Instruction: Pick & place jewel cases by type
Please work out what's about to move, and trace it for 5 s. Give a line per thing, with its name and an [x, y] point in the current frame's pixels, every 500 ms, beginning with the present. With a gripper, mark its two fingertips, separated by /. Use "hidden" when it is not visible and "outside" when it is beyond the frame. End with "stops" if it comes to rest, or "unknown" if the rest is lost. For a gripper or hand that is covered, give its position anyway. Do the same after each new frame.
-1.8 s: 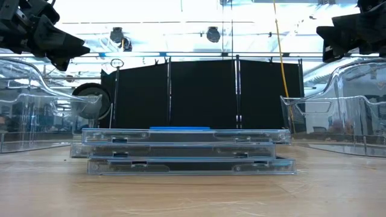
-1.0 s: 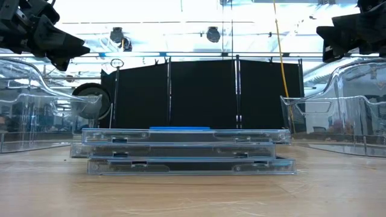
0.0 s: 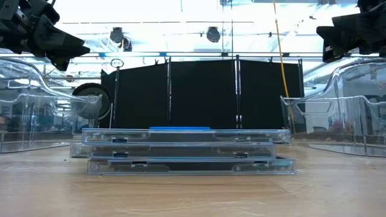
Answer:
robot's right gripper: [332, 28]/[320, 34] [332, 28]/[320, 34] [332, 28]/[320, 34] [332, 28]/[320, 34] [332, 28]/[320, 34] [332, 29]/[320, 34] [332, 28]/[320, 34] [332, 28]/[320, 34] [332, 28]/[320, 34] [332, 28]/[320, 34] [333, 10]/[321, 19]

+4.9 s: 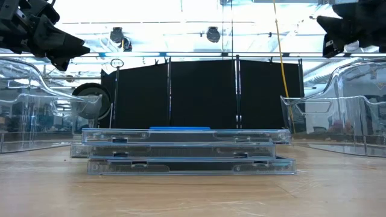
clear jewel case with black tray: [186, 136] [186, 136] [186, 136] [186, 136] [186, 136] [186, 136] [175, 136] [156, 136] [148, 135] [144, 135] [140, 136]
clear jewel case with black tray: [174, 149] [174, 149] [174, 149] [174, 149] [174, 149] [174, 149] [165, 149] [150, 149] [147, 149] stops
clear jewel case with black tray: [192, 163] [192, 163] [192, 163] [192, 163] [192, 163] [192, 163] [183, 163] [168, 162] [165, 162] stops
robot's left gripper: [90, 49]/[85, 43] [90, 49]/[85, 43] [90, 49]/[85, 43] [90, 49]/[85, 43] [90, 49]/[85, 43] [90, 49]/[85, 43] [90, 49]/[85, 43] [90, 49]/[85, 43] [91, 46]/[86, 41] [94, 31]/[90, 22] [108, 58]/[101, 52]
robot's right gripper: [333, 14]/[321, 22] outside outside [236, 18]/[224, 12] [243, 97]/[232, 76] [268, 131]/[247, 104] [256, 152]/[234, 123] [235, 138]/[218, 110] [231, 133]/[215, 106] [229, 132]/[214, 106] [222, 130]/[210, 106]

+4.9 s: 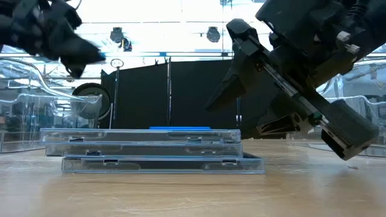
clear jewel case with black tray: [142, 136] [135, 136] [135, 136] [138, 134] [148, 129] [160, 103] [171, 53] [169, 22] [154, 5] [183, 1] [223, 0]
clear jewel case with black tray: [145, 149] [140, 149] [140, 149] [142, 149] [152, 148] [159, 148] stops
clear jewel case with black tray: [165, 162] [161, 162] [161, 162] [162, 162] [169, 163] [173, 163] stops
robot's left gripper: [106, 57]/[102, 49] [117, 46]/[101, 48] [104, 86]/[85, 98] [96, 131]/[77, 148] [113, 124]/[96, 143] [115, 104]/[110, 109] [134, 31]/[131, 34] outside outside outside outside
robot's right gripper: [224, 131]/[211, 106] [216, 129]/[206, 106] [217, 129]/[206, 107] [216, 128]/[205, 106] [214, 126]/[204, 103] [214, 125]/[205, 103] [216, 88]/[214, 66] [241, 6]/outside outside outside outside

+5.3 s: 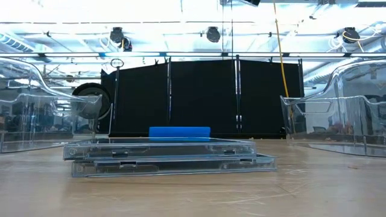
clear jewel case with black tray: [247, 0] [253, 1] [255, 2] [269, 4] hidden hidden hidden [348, 54] [356, 105] [350, 112] [349, 133]
robot's right gripper: outside outside outside outside outside outside outside [349, 48]/[349, 48] [349, 90]/[349, 89] [334, 93]/[327, 91] [358, 80]/[347, 80]

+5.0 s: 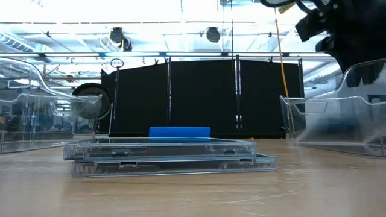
clear jewel case with black tray: [349, 133] [344, 143] stops
clear jewel case with black tray: [160, 148] [160, 148] [160, 148] [160, 148] [160, 148] [161, 148] [162, 148] [167, 136] [175, 93] [200, 34] [232, 0]
clear jewel case with black tray: [174, 163] [174, 163] [174, 163] [174, 163] [174, 163] [174, 163] [174, 163] [183, 165] [196, 169] stops
robot's left gripper: outside outside [101, 50]/[81, 48] [91, 117]/[74, 133] [90, 148]/[73, 165] [97, 142]/[82, 159] [118, 129]/[95, 159] [122, 140]/[105, 161] [112, 149]/[110, 152] [138, 27]/[137, 28] outside
robot's right gripper: [358, 80]/[347, 80] [315, 17]/[306, 29] outside/[289, 7] [297, 3]/[283, 18] [297, 2]/[283, 18] [297, 2]/[283, 18] [297, 3]/[283, 18] [297, 2]/[283, 18] [297, 3]/[283, 18] [287, 0]/[275, 14] outside

